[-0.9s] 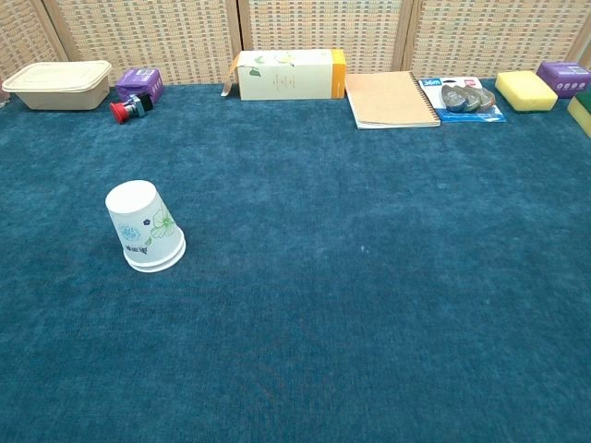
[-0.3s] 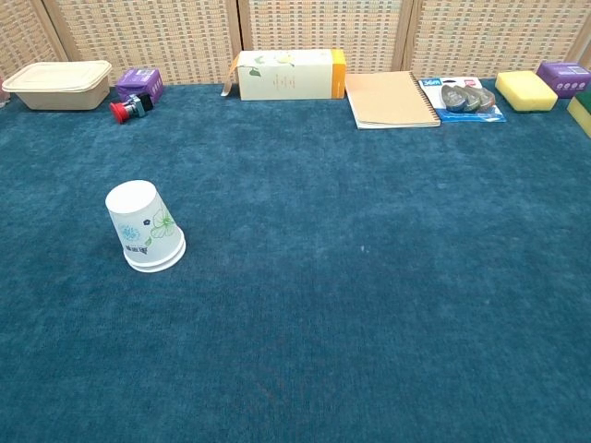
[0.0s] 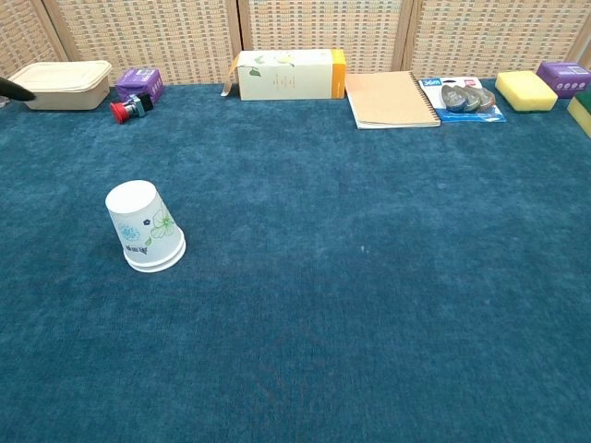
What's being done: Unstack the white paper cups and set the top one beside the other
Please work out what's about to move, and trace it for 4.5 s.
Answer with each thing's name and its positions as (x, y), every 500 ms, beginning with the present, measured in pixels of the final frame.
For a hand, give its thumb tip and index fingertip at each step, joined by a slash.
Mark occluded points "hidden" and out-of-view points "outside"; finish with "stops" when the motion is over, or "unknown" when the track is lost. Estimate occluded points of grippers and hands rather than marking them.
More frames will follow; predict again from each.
white paper cup with green flower: (145, 224) (145, 224) (145, 224) (144, 223) (137, 209) (90, 145) (60, 175) (72, 205) (80, 216) (88, 226)
five-fingered robot hand: (0, 189)/(34, 97) (68, 219)/(125, 138) (103, 224)/(149, 162) (120, 221)/(150, 181) (112, 206)/(141, 165) (52, 139)/(84, 92) (25, 170)/(56, 128) (43, 202)/(71, 162) (52, 209)/(81, 164) (54, 209)/(92, 132)

